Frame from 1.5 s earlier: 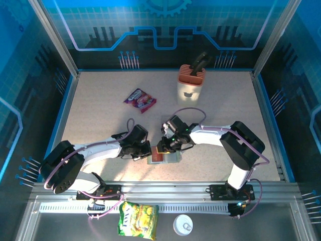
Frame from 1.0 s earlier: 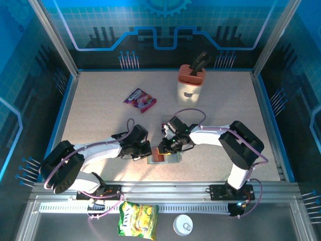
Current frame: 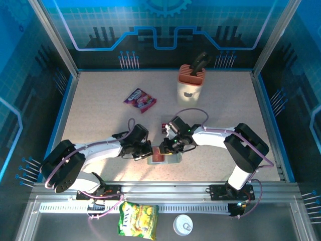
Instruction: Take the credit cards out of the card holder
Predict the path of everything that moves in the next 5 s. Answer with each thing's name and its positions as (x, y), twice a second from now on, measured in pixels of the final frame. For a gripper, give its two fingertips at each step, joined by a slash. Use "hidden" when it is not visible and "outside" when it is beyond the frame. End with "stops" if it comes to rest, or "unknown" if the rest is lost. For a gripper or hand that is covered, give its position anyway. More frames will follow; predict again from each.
red credit card: (158, 155) (158, 155) (158, 155) (160, 154) (161, 154) (161, 154) (161, 154) (160, 154) (162, 153) (168, 149) (173, 141)
robot's right gripper: (161, 153)/(164, 153) (160, 153)/(163, 153) (160, 154)/(163, 154) (162, 154)/(166, 154) (163, 153)/(166, 153) (164, 153)/(168, 153) (164, 154)/(167, 155) (163, 154)/(165, 155) (165, 154)/(165, 154) (172, 152)/(172, 152) (176, 140)/(176, 140)

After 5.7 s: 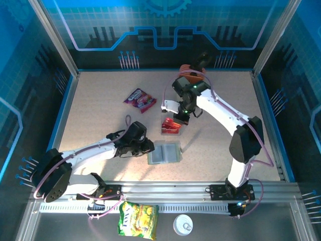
robot's left gripper: (149, 150)/(153, 149) (148, 151)/(152, 149) (148, 151)/(151, 150) (148, 151)/(150, 150) (149, 153)/(149, 153) (149, 154)/(149, 154) (149, 156)/(149, 156) stops
robot's right gripper: (176, 122)/(176, 122) (175, 121)/(175, 121) (174, 124)/(175, 122) (171, 126)/(173, 124) (164, 139)/(164, 139) (162, 144)/(162, 144) (159, 149)/(159, 149) (157, 152)/(158, 152) (156, 153)/(159, 153) stops

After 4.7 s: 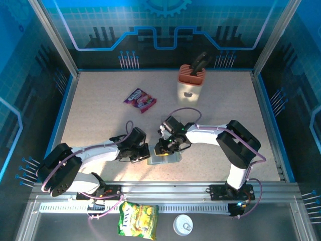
robot's left gripper: (148, 156)/(148, 156) (148, 156)/(148, 156) (147, 155)/(147, 155) (150, 150)/(153, 149) (151, 152)/(155, 150) (153, 153)/(157, 151) (155, 152)/(157, 151) (157, 148)/(159, 147) (165, 147)/(167, 147) (172, 149)/(175, 147) (173, 150)/(178, 148)
robot's right gripper: (157, 154)/(160, 154) (158, 154)/(162, 155) (159, 154)/(163, 154) (160, 154)/(163, 155) (160, 154)/(163, 155) (160, 154)/(163, 155) (160, 154)/(163, 154) (161, 148)/(164, 149) (171, 145)/(174, 145) (181, 143)/(184, 143) (181, 144)/(184, 145)

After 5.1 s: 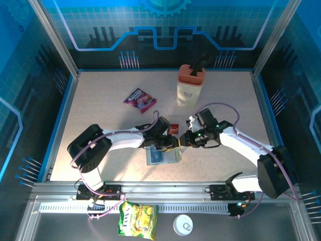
robot's left gripper: (173, 148)/(178, 147) (161, 146)/(165, 144) (150, 151)/(152, 150) (151, 153)/(151, 153) stops
robot's right gripper: (180, 144)/(183, 145) (169, 148)/(172, 148) (161, 151)/(164, 151) (159, 154)/(162, 154) stops

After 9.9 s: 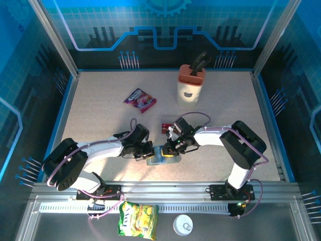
blue credit card: (160, 154) (164, 152) (167, 150) (173, 144) (175, 134) (173, 119) (173, 118) (173, 119) stops
robot's left gripper: (153, 155)/(153, 155) (153, 155)/(153, 155) (153, 155)/(153, 155) (153, 153)/(153, 153) (152, 152)/(152, 151) (150, 152)/(151, 151) (149, 152)/(150, 152) (149, 152)/(150, 151) (145, 153)/(146, 153) stops
robot's right gripper: (163, 155)/(164, 155) (167, 153)/(168, 153) (171, 151)/(171, 151) (176, 143)/(176, 143) (180, 131)/(180, 131) (177, 116)/(177, 116) (175, 116)/(175, 116) (174, 114)/(174, 114) (174, 121)/(175, 120) (173, 110)/(173, 107) (169, 113)/(170, 111)

